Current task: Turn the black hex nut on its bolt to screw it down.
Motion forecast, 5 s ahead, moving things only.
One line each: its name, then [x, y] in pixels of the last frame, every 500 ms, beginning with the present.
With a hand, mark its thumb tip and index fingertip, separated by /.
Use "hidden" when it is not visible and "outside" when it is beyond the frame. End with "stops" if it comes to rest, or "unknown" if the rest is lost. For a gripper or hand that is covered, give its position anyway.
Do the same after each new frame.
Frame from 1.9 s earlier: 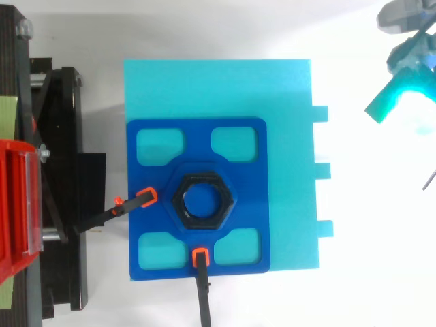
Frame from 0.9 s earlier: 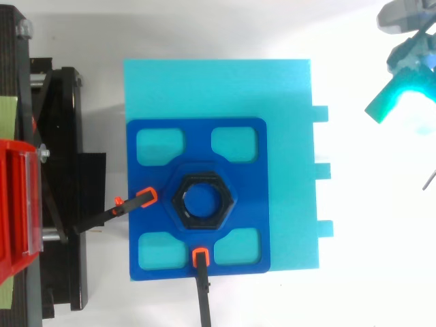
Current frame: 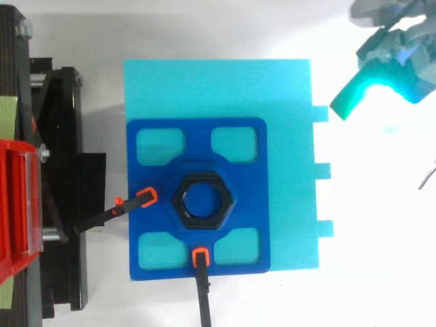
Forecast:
five-fingered robot hand: [435, 210]/[373, 102] [409, 310]/[300, 189] [302, 292]/[196, 218] [252, 290]/[164, 221] [225, 281]/[159, 215] [196, 294]/[143, 224] [185, 304]/[142, 240] [187, 309]/[142, 250] [189, 310]/[141, 255] [193, 301]/[144, 248] [198, 286]/[149, 231]

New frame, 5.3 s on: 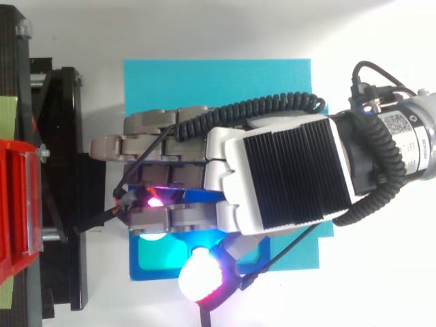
five-fingered robot hand: [200, 276]/[151, 221] [219, 246]/[162, 183] [234, 218]/[168, 153] [224, 218]/[144, 145] [207, 243]/[126, 163] [203, 274]/[135, 200] [198, 305]/[145, 236] [195, 317]/[146, 249] [191, 320]/[145, 254] [189, 317]/[143, 252] [190, 313]/[146, 250]

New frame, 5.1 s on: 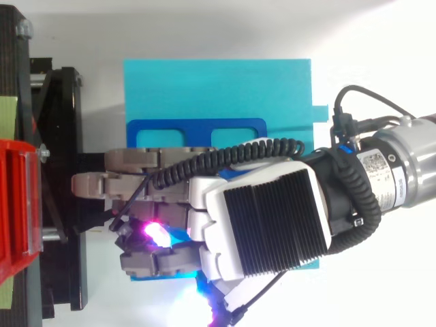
five-fingered robot hand: [191, 312]/[146, 249] [194, 293]/[152, 229] [197, 278]/[153, 213] [209, 272]/[154, 201] [222, 255]/[155, 181] [233, 236]/[156, 160] [226, 279]/[139, 193] [214, 317]/[143, 236] [213, 312]/[148, 233] [214, 301]/[152, 224] [215, 283]/[156, 208]

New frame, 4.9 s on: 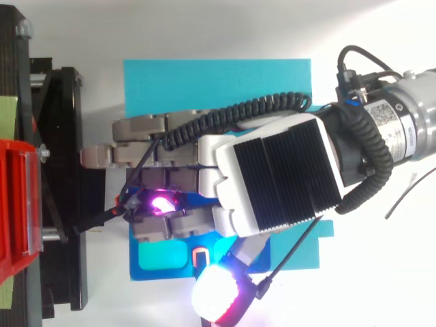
five-fingered robot hand: [214, 293]/[155, 217] [219, 255]/[158, 183] [217, 277]/[145, 200] [215, 300]/[133, 216] [220, 299]/[152, 224] [221, 292]/[156, 220] [222, 277]/[156, 206] [226, 241]/[162, 172] [234, 238]/[167, 170] [226, 270]/[157, 200] [218, 301]/[147, 230]

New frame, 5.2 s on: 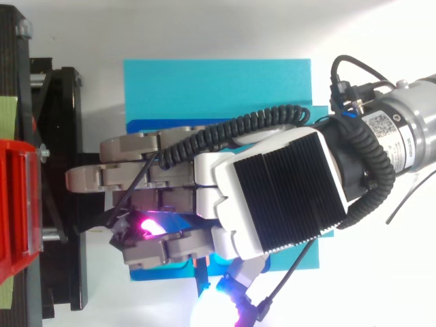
five-fingered robot hand: [215, 314]/[143, 242] [221, 300]/[157, 230] [221, 302]/[153, 231] [221, 294]/[155, 225] [223, 284]/[157, 216] [227, 269]/[159, 203] [232, 252]/[164, 189] [235, 250]/[160, 184] [229, 263]/[148, 197] [223, 268]/[146, 211] [217, 272]/[145, 226]

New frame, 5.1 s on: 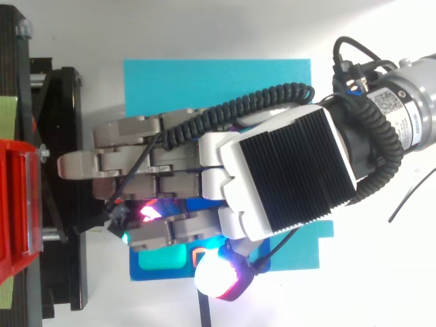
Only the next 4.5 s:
five-fingered robot hand: [215, 273]/[144, 229] [225, 270]/[138, 225] [232, 266]/[145, 221] [238, 248]/[155, 204] [234, 240]/[157, 200] [234, 237]/[158, 201] stops

